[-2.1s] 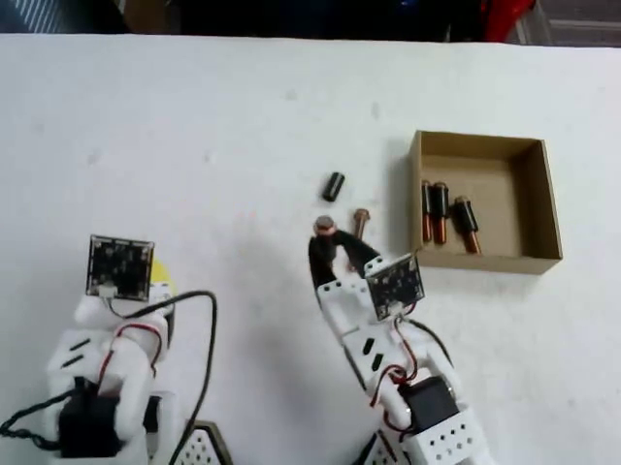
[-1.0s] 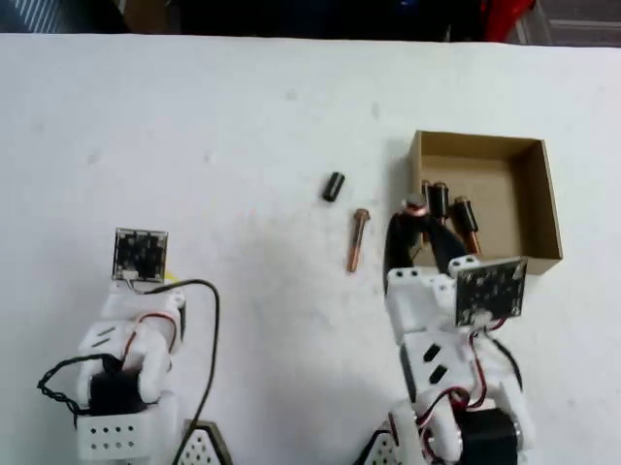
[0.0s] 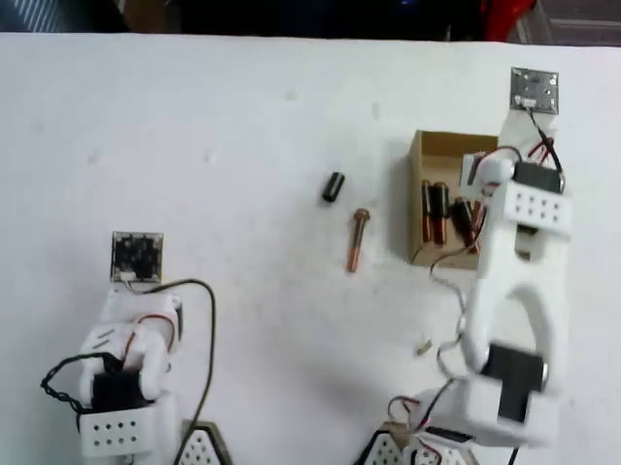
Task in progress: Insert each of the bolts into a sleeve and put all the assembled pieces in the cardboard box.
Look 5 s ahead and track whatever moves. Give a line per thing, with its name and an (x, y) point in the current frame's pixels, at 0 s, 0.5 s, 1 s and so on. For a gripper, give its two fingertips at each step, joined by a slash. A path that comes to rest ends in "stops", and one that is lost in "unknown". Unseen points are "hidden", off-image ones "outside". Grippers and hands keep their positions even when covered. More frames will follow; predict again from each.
right gripper: (470, 191)/(492, 195) (467, 194)/(490, 198) (464, 198)/(488, 202) (439, 190)/(465, 189) (406, 182)/(432, 178) (368, 176)/(395, 176) (336, 174)/(363, 177) (327, 184)/(353, 191) (326, 186)/(352, 193) (325, 187)/(352, 196) (321, 190)/(343, 196)

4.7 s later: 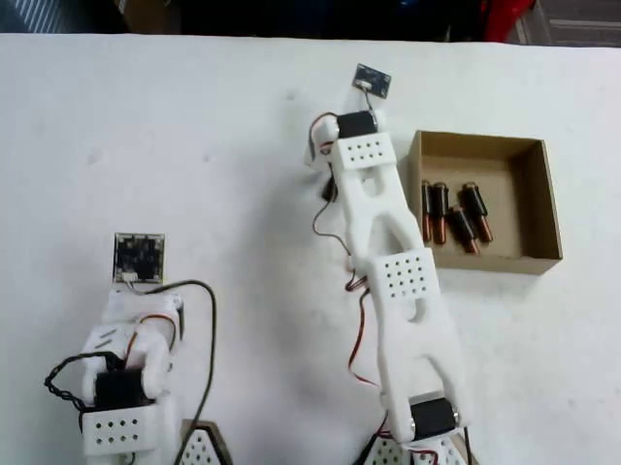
black sleeve: (333, 187) (326, 192) (305, 208) (303, 208) (318, 240) (333, 278) hidden hidden hidden hidden hidden
right gripper: (325, 188)/(351, 197) (318, 191)/(337, 195) (294, 204)/(313, 202) (293, 202)/(313, 199) (307, 235)/(328, 229) (323, 275)/(342, 267) (330, 294)/(348, 284) (334, 301)/(352, 291) (335, 302)/(353, 292) (335, 300)/(353, 291) (341, 294)/(361, 285)

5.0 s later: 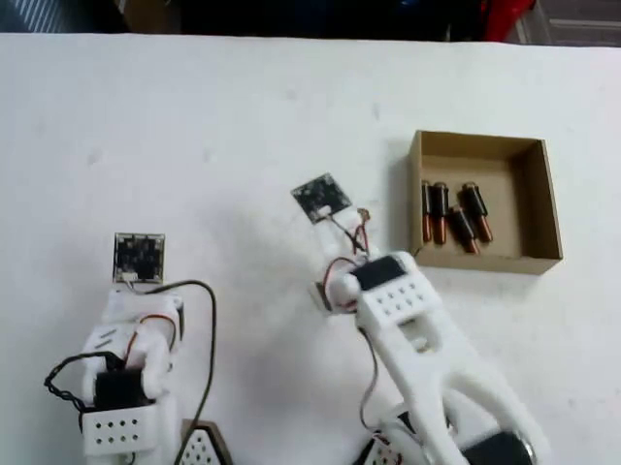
black sleeve: hidden (384, 246) (390, 260) (392, 262) (391, 253) (407, 235) (459, 228) (491, 233) (510, 240) (518, 241) (518, 241)
left gripper: (152, 275)/(160, 275) (152, 275)/(160, 276) (152, 275)/(160, 276) (153, 275)/(160, 276) (153, 274)/(161, 276) (164, 269)/(172, 272) (230, 250)/(237, 254) (294, 234)/(303, 239) (335, 220)/(350, 228) (349, 219)/(373, 228) (349, 215)/(376, 224)
right gripper: (341, 294)/(361, 285) (371, 250)/(395, 243) (377, 260)/(402, 255) (377, 261)/(403, 256) (377, 251)/(403, 247) (394, 231)/(419, 230) (447, 222)/(471, 226) (478, 226)/(502, 233) (498, 231)/(521, 240) (506, 232)/(529, 241) (506, 232)/(529, 241)

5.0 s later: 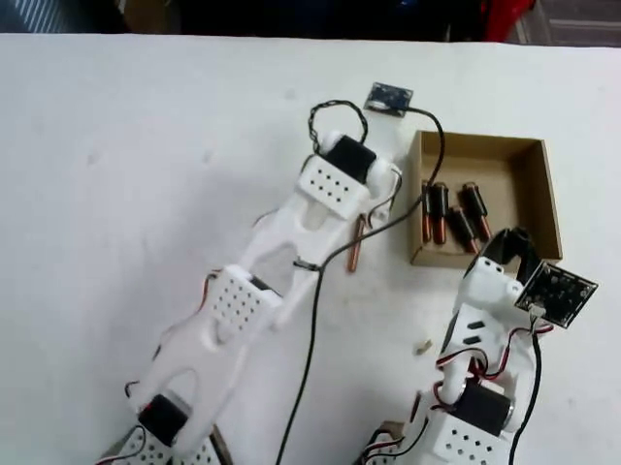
black sleeve: (518, 241) (518, 241) (517, 242) (517, 242) (517, 242) (509, 241) (475, 235) (419, 236) (363, 238) (316, 236) (304, 234)
copper bolt: (358, 239) (358, 239) (358, 239) (356, 239) (350, 240) (343, 243) (319, 245) (278, 247) (237, 248) (217, 253) (204, 245)
left gripper: (349, 215)/(376, 224) (347, 223)/(376, 230) (347, 228)/(381, 233) (345, 228)/(373, 232) (345, 228)/(360, 231) (339, 227)/(352, 231) (317, 227)/(330, 231) (277, 227)/(290, 232) (237, 227)/(250, 232) (217, 233)/(231, 239) (205, 225)/(218, 231)
right gripper: (506, 232)/(529, 241) (506, 232)/(529, 241) (505, 232)/(528, 242) (505, 232)/(528, 242) (504, 233)/(527, 242) (497, 232)/(520, 241) (462, 227)/(487, 233) (407, 230)/(430, 231) (351, 232)/(374, 229) (304, 231)/(327, 224) (292, 229)/(314, 221)

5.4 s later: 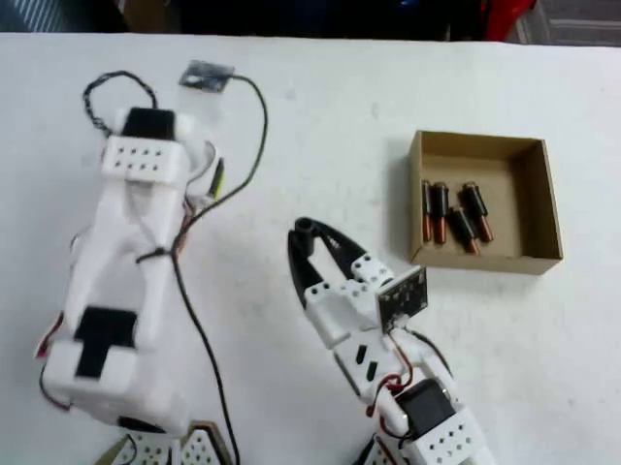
black sleeve: (304, 237) (299, 239) (288, 242) (284, 245) stops
copper bolt: (187, 222) (205, 189) (204, 144) (221, 164) (238, 184) (267, 195) (271, 194) (275, 191) (277, 188) (272, 195) (278, 210)
left gripper: (189, 200)/(203, 204) (200, 170)/(217, 175) (194, 135)/(213, 137) (211, 154)/(232, 158) (228, 174)/(251, 179) (256, 186)/(280, 191) (259, 184)/(284, 190) (264, 180)/(287, 187) (266, 177)/(290, 184) (260, 184)/(284, 190) (268, 201)/(290, 205)
right gripper: (291, 232)/(314, 224) (287, 234)/(310, 226) (276, 239)/(299, 228) (271, 243)/(294, 232) stops

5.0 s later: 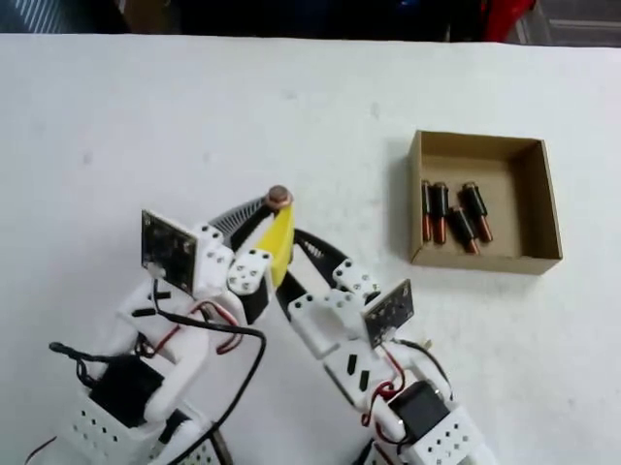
black sleeve: (281, 247) (283, 246) (281, 247) (284, 247) (288, 248) (300, 242) (331, 238) (376, 231) hidden hidden hidden
copper bolt: (278, 210) (282, 217) (281, 231) (289, 246) (289, 247) (300, 240) (331, 234) (376, 223) (408, 208) (432, 190) (456, 172)
left gripper: (268, 201)/(290, 205) (272, 206)/(294, 212) (271, 219)/(292, 225) (264, 209)/(309, 225) (203, 175)/(249, 182) (146, 183)/(160, 185) (134, 219)/(140, 220) (119, 239)/(125, 240) (121, 255)/(127, 256) (136, 272)/(143, 273) (151, 289)/(159, 290)
right gripper: (269, 244)/(292, 232) (272, 242)/(295, 232) (269, 244)/(293, 233) (272, 242)/(296, 230) (274, 242)/(296, 231) (287, 234)/(309, 225) (318, 228)/(341, 221) (361, 217)/(388, 214) (395, 203)/(423, 202) (420, 188)/(446, 188) (445, 173)/(470, 174)

